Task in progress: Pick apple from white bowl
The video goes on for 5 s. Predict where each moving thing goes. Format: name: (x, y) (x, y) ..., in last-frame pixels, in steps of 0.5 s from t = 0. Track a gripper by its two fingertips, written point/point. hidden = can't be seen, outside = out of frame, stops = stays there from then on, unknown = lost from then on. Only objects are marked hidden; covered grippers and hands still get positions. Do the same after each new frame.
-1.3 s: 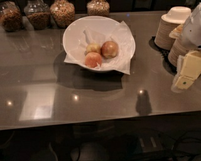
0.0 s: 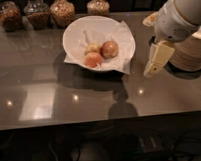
robot gripper with beige fingers: (147, 75)/(144, 23) (128, 58)/(126, 28) (117, 50)/(116, 29) (112, 47)/(112, 29) (109, 52)/(109, 32) (106, 57)/(105, 37) (105, 58)/(104, 39) (105, 56)/(105, 35) (106, 55)/(106, 33) (107, 56)/(107, 34) (108, 59)/(107, 38)

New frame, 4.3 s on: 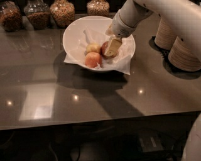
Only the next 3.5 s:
robot gripper with beige fingers: (106, 56)/(107, 33) (107, 58)/(107, 37) (108, 60)/(107, 39) (109, 61)/(107, 40) (108, 59)/(107, 41) (108, 58)/(107, 42) (108, 57)/(107, 40) (108, 56)/(107, 39)

